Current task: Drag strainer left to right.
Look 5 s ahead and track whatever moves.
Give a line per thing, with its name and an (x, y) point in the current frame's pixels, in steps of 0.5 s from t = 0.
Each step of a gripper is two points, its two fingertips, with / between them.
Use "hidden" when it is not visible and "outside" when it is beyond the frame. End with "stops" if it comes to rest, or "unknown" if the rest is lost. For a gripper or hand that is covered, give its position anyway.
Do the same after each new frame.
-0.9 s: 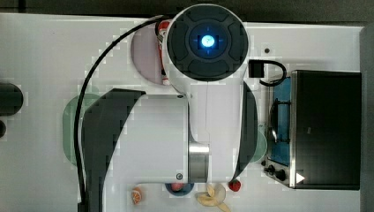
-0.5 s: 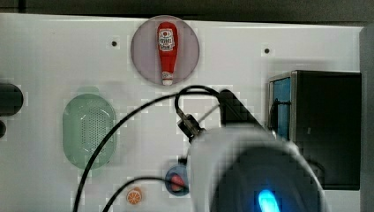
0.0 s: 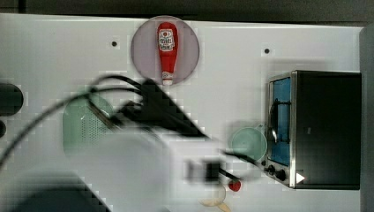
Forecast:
green oval strainer: (89, 131) (89, 131) (89, 131) (89, 131) (90, 131) (92, 129) (93, 128) (105, 125) (128, 126) (150, 127) (173, 128)
gripper: (177, 154)/(143, 118) (90, 149)/(72, 121) (59, 164)/(50, 134) (70, 150)/(68, 125) (107, 140)/(109, 117) (106, 143)/(108, 119) (107, 141)/(110, 118) (123, 137)/(126, 114) (147, 139)/(151, 115) (170, 139)/(174, 116) (187, 137)/(188, 114)

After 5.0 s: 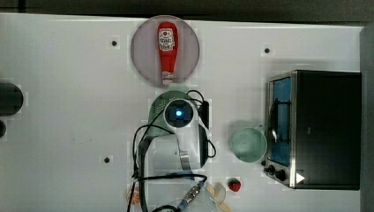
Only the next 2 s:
green oval strainer: (175, 128) (179, 127) (183, 127) stops
gripper: (189, 138)/(189, 115) (200, 136)/(201, 112) (201, 138)/(199, 114) (198, 142)/(186, 111) (224, 152)/(193, 115)

